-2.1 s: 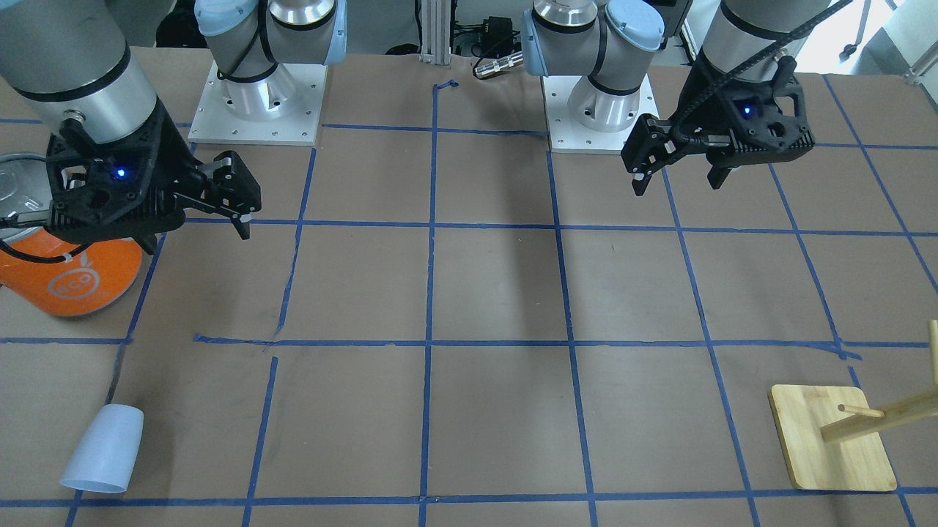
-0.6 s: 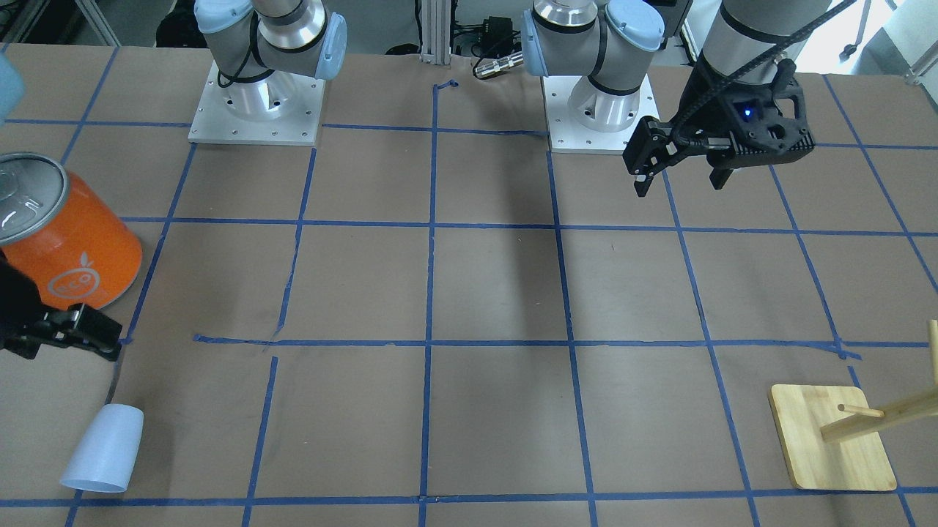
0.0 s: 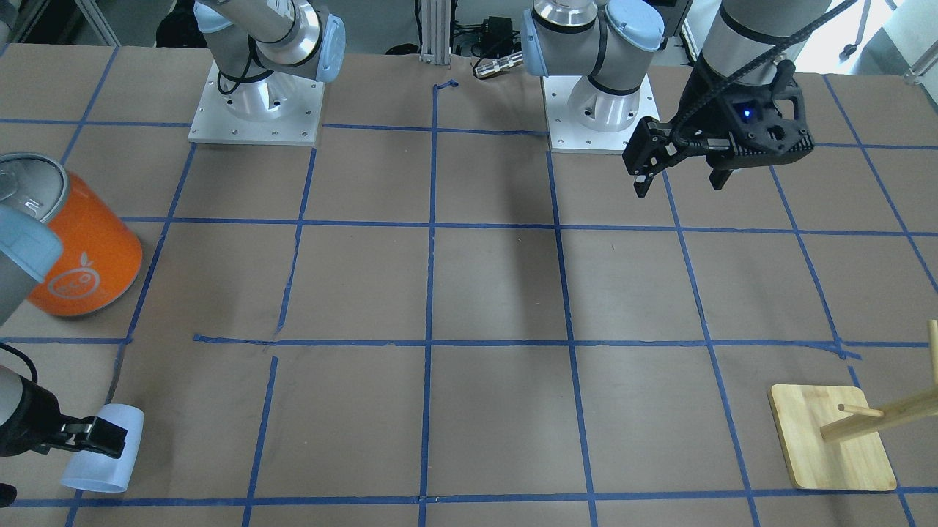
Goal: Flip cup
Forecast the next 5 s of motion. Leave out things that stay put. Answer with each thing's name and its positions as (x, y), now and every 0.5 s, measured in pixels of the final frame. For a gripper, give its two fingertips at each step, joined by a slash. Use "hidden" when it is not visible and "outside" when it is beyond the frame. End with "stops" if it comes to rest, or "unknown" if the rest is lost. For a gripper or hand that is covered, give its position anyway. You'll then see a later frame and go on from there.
light blue cup: (104, 449) (104, 449) (100, 450) (116, 450) (166, 449) hidden (413, 360) (440, 341) (450, 342) (455, 349) (469, 353)
robot's left gripper: (709, 189)/(641, 194) (709, 190)/(641, 195) (710, 189)/(642, 195) (710, 189)/(642, 194) (711, 188)/(643, 193) (718, 189)/(649, 195) (718, 191)/(650, 197) (753, 197)/(688, 206) (767, 198)/(703, 208) stops
robot's right gripper: (119, 449)/(51, 446) (134, 467)/(70, 465) (137, 469)/(77, 467) (132, 468)/(73, 473) (271, 430)/(215, 457) (392, 372)/(351, 406) (451, 327)/(430, 369) (461, 303)/(463, 346) (465, 312)/(465, 354) (470, 318)/(470, 359) (465, 306)/(459, 355)

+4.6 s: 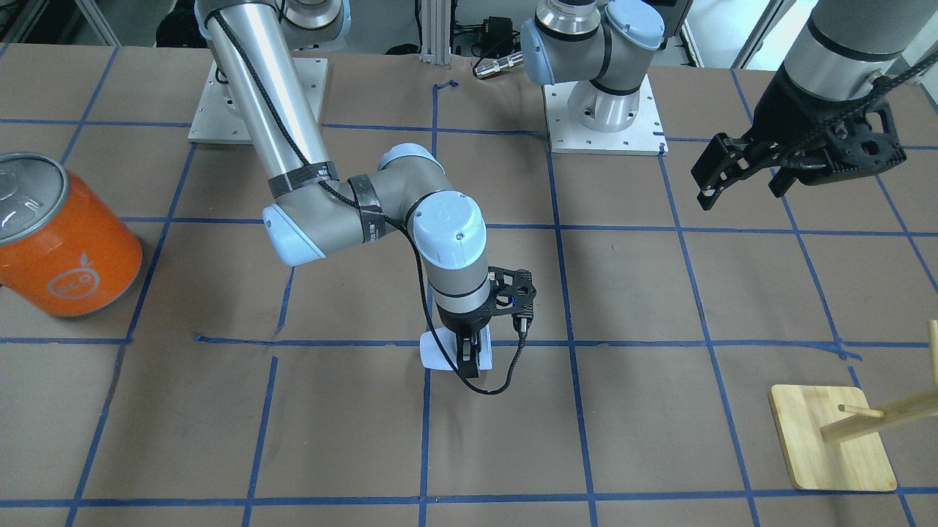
light blue cup: (456, 350) (471, 354) (485, 357) (485, 357) (485, 357) (485, 357) (485, 357) (485, 357) (484, 357) (514, 369) (574, 391)
robot's left gripper: (768, 198)/(704, 208) (769, 197)/(705, 207) (765, 199)/(701, 209) (735, 234)/(676, 241) (648, 282)/(598, 280) (586, 321)/(539, 314) (531, 362)/(485, 351) (503, 370)/(458, 358) (482, 367)/(458, 364) (491, 382)/(488, 382) (519, 389)/(515, 390)
robot's right gripper: (470, 318)/(470, 359) (460, 304)/(452, 354) (401, 277)/(376, 332) (316, 225)/(267, 278) (262, 180)/(188, 216) (239, 164)/(156, 185) (225, 174)/(137, 186) (223, 176)/(135, 186) stops

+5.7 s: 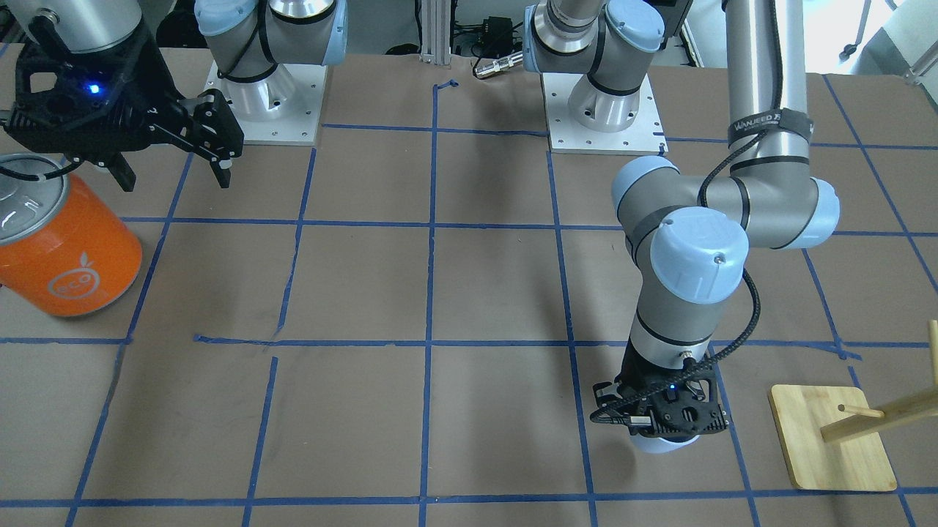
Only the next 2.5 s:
robot's left gripper: (632, 436)/(627, 436) (639, 442)/(635, 442) (642, 438)/(638, 439) (674, 414)/(622, 419) (704, 308)/(638, 319) (706, 232)/(639, 242)

